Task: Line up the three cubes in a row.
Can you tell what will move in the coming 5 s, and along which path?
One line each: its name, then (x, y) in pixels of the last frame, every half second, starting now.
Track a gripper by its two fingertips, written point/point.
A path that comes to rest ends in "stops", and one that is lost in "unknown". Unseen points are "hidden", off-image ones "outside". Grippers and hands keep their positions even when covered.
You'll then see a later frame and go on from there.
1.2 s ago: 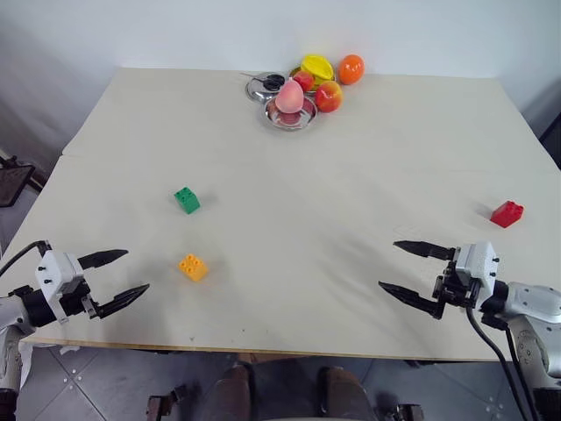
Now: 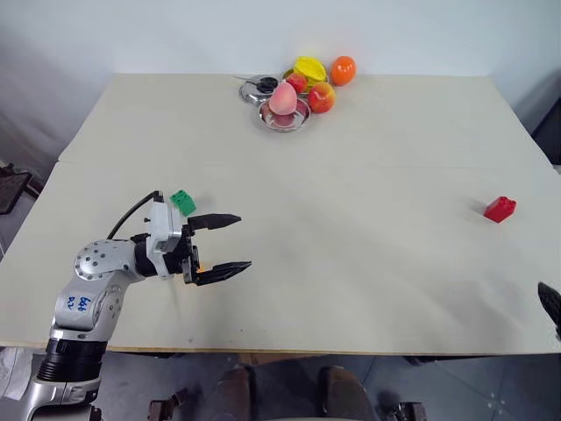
red cube block: (502, 211) (503, 210) (505, 208) (484, 205) (407, 209) (361, 242) stops
left gripper: (242, 218)/(252, 262) (241, 217)/(253, 261) (239, 215)/(254, 259) (235, 213)/(251, 257) (223, 215)/(239, 258) (208, 226)/(222, 267) (179, 229)/(198, 265) (82, 257)/(118, 275) (92, 249)/(127, 264) (149, 194)/(176, 214) (175, 191)/(199, 205)
right gripper: (559, 272)/(539, 282) (542, 224)/(512, 234) (519, 211)/(498, 222) (480, 200)/(467, 212) (402, 205)/(394, 219) (357, 229)/(355, 255) (353, 222)/(359, 260) (377, 228)/(383, 276) (377, 229)/(379, 278) (382, 227)/(380, 274) (382, 230)/(377, 276)

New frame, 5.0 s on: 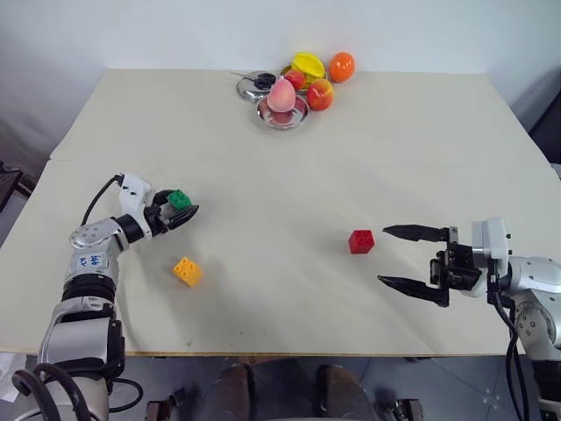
green cube block: (181, 202) (246, 206) (302, 224) (310, 235) (308, 240) (302, 240) stops
yellow-orange cube block: (188, 270) (188, 270) hidden hidden (188, 270) (188, 270) (188, 270) (188, 270) (195, 267) (211, 259) (233, 239)
left gripper: (175, 191)/(199, 205) (243, 198)/(253, 215) (300, 214)/(306, 235) (308, 225)/(313, 246) (308, 227)/(310, 251) (290, 206)/(290, 243) (184, 198)/(195, 236) (123, 267)/(149, 294) (162, 273)/(187, 296) (196, 258)/(212, 275) (226, 234)/(233, 251)
right gripper: (382, 230)/(377, 276) (408, 236)/(399, 281) (428, 239)/(418, 284) (434, 250)/(424, 296) (436, 263)/(428, 309) (431, 256)/(423, 301) (391, 243)/(389, 293) (364, 245)/(369, 299) (376, 249)/(379, 300) (392, 264)/(390, 313) (406, 274)/(400, 323)

